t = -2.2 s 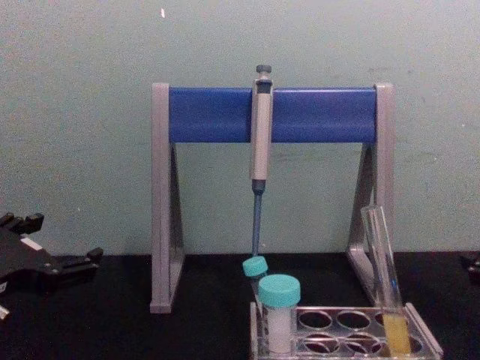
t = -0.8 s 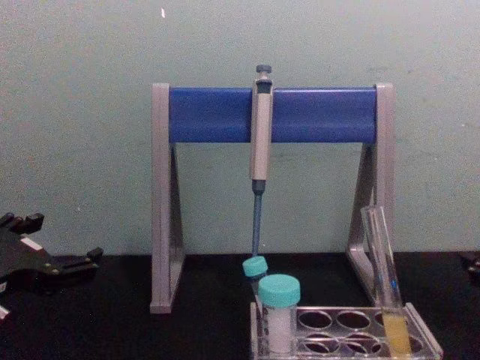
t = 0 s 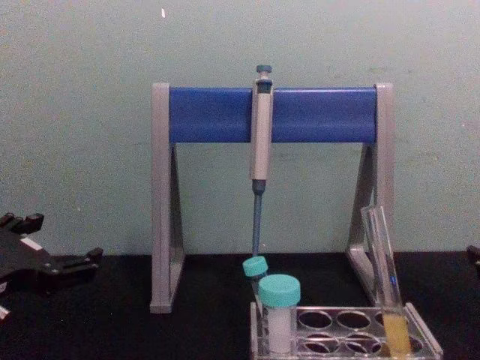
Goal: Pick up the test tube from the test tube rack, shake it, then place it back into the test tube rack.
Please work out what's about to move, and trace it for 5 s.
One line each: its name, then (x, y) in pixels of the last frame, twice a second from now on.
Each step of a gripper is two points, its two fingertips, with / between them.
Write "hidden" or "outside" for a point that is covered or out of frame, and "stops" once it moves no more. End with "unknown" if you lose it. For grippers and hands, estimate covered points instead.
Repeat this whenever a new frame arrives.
robot's right gripper: (472, 251)/outside (475, 226)/outside (452, 219)/outside (390, 239)/(430, 203) (361, 261)/(400, 229) (356, 265)/(394, 235) (355, 265)/(393, 235) (356, 264)/(393, 235) (363, 257)/(385, 240) (372, 252)/(381, 244) (372, 252)/(381, 244)

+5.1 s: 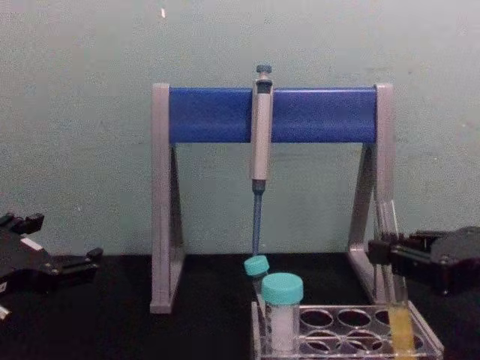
glass test tube with yellow liquid: (396, 291) (398, 255) (386, 189) (367, 160) (361, 163) (359, 187) (385, 179) (380, 178) (355, 182) (403, 205) (396, 188)
robot's right gripper: (373, 247)/(383, 240) (378, 202)/(387, 197) (371, 134)/(381, 130) (357, 108)/(366, 105) (351, 111)/(360, 108) (346, 130)/(354, 125) (388, 136)/(396, 131) (361, 114)/(369, 110) (344, 124)/(351, 120) (395, 154)/(402, 149) (390, 133)/(398, 128)

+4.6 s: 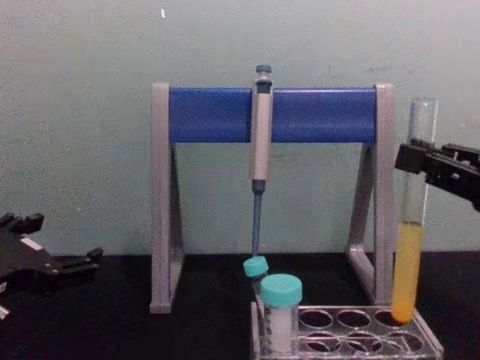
glass test tube with yellow liquid: (413, 210) (392, 182) (365, 186) (409, 220) (393, 181) (364, 188) (382, 194) (393, 198) (395, 209) (390, 225) (393, 229)
robot's right gripper: (401, 152)/(408, 147) (383, 129)/(391, 125) (356, 127)/(363, 123) (396, 161)/(402, 155) (386, 127)/(393, 123) (353, 130)/(360, 126) (390, 153)/(397, 148) (380, 140)/(387, 135) (381, 150)/(388, 144) (376, 170)/(384, 164) (375, 174)/(382, 168)

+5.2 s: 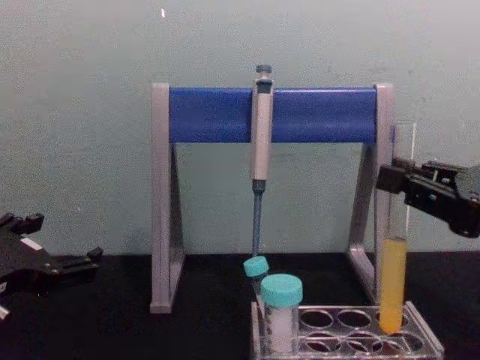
glass test tube with yellow liquid: (397, 228) (403, 240) (407, 255) (407, 270) (404, 283) (401, 292) (397, 294) (394, 295) stops
robot's right gripper: (383, 173)/(390, 166) (390, 184)/(397, 178) (392, 202)/(399, 195) (391, 219)/(399, 213) (387, 239)/(395, 232) (383, 251)/(391, 243) (384, 251)/(391, 244) (383, 251)/(391, 243) (373, 257)/(395, 236) (369, 263)/(402, 233) (377, 215)/(414, 184)

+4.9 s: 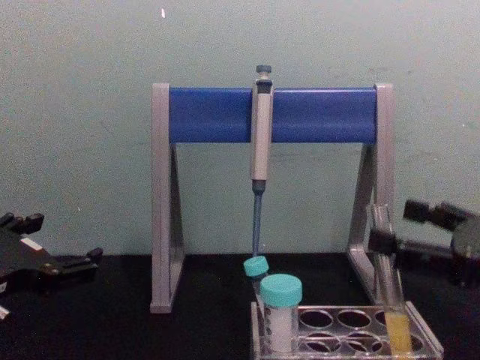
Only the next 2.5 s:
robot's right gripper: (372, 239)/(407, 208) (444, 122)/outside (472, 250)/outside (465, 269)/outside (465, 266)/outside (466, 265)/outside

